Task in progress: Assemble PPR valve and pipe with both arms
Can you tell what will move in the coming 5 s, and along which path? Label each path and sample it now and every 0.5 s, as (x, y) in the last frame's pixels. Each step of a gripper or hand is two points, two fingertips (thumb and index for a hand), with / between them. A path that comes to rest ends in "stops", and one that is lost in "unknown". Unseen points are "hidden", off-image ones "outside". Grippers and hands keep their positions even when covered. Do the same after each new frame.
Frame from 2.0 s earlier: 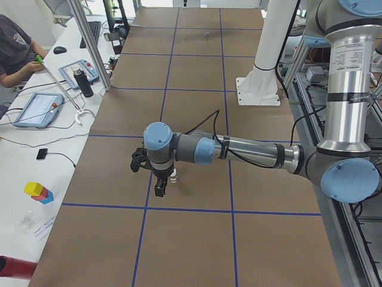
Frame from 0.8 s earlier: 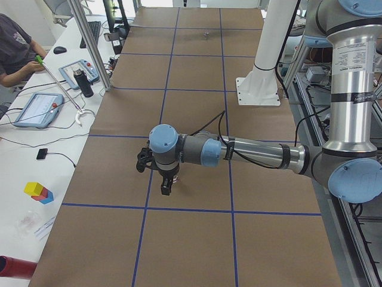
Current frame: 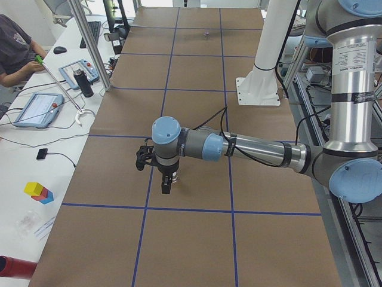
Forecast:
white PPR valve: (174, 175) (174, 175) (174, 175) (174, 175) (174, 175) (174, 175) (172, 170) (168, 155) (164, 141) (171, 112) (177, 92)
human hand on the left: (39, 62)/(44, 66) (39, 62)/(44, 66) (36, 60)/(41, 64) (26, 53)/(30, 57) outside outside outside outside outside outside outside
robot's left gripper: (168, 190)/(171, 170) (170, 182)/(174, 163) (172, 180)/(176, 163) (170, 182)/(175, 166) (171, 179)/(176, 164) (172, 179)/(176, 165) (172, 178)/(176, 167) (171, 171)/(173, 165) (165, 145)/(166, 139) (173, 109)/(173, 104) (177, 84)/(177, 80)

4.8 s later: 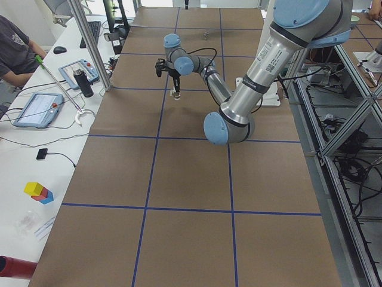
white PPR valve: (176, 94) (177, 88) (178, 83) stops
robot's left gripper: (178, 92)/(178, 88) (178, 79)/(177, 76) (180, 81)/(180, 77) (181, 81)/(181, 77) (181, 81)/(181, 78) (181, 82)/(181, 77) (182, 81)/(181, 72) (191, 96)/(191, 85) (192, 105)/(193, 94) (195, 110)/(195, 98) (194, 112)/(194, 100)
robot's right gripper: (187, 9)/(187, 5) (187, 10)/(188, 6) (188, 10)/(188, 6) (188, 11)/(188, 7) (188, 11)/(188, 7) (188, 11)/(188, 7) (188, 11)/(188, 7) (188, 16)/(187, 12) (196, 26)/(196, 22) (202, 32)/(201, 27) (205, 35)/(205, 30)

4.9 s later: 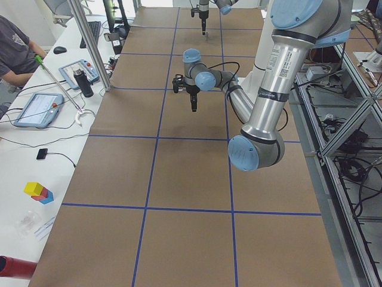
small metal pipe fitting: (207, 35) (207, 35) (207, 35) (207, 35) (205, 34) (200, 37) (190, 44) (181, 51) (177, 64) (177, 68) (177, 71)
robot's left gripper: (194, 112)/(194, 100) (194, 112)/(194, 101) (194, 112)/(194, 101) (194, 112)/(193, 101) (194, 112)/(193, 101) (194, 112)/(193, 101) (193, 114)/(193, 102) (195, 118)/(194, 107) stops
robot's right gripper: (205, 35)/(204, 30) (206, 35)/(206, 30) (208, 36)/(207, 32) (208, 36)/(208, 33) (207, 34)/(207, 33) (197, 34)/(198, 32) (182, 35)/(183, 33) (181, 48)/(183, 46) (178, 63)/(180, 61) (177, 71)/(179, 69) (179, 73)/(181, 71)

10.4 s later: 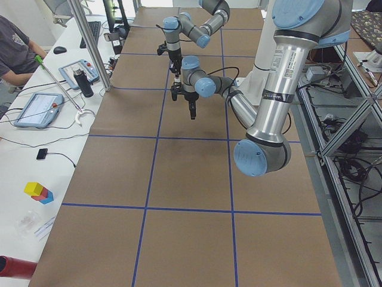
robot's left gripper: (193, 119)/(192, 108) (193, 119)/(192, 108) (193, 119)/(192, 108) (193, 119)/(192, 108) (191, 118)/(190, 106) (187, 131)/(188, 117) (181, 161)/(186, 144) (178, 179)/(185, 161) (180, 186)/(184, 167) (180, 191)/(183, 170) (176, 192)/(180, 171)
robot's right gripper: (178, 77)/(180, 75) (177, 78)/(180, 74) (177, 78)/(181, 73) (177, 77)/(181, 71) (179, 58)/(184, 52) (180, 38)/(183, 32) (183, 20)/(183, 14) (185, 13)/(184, 8) (186, 10)/(186, 5) (187, 8)/(186, 3) (186, 6)/(186, 1)

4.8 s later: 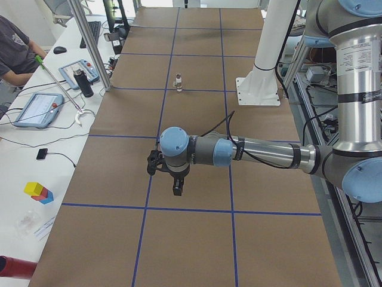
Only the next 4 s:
robot's left gripper: (178, 191)/(182, 170) (176, 192)/(180, 172) (176, 193)/(180, 172) (175, 197)/(179, 177) (174, 198)/(178, 178) (173, 197)/(178, 176) stops

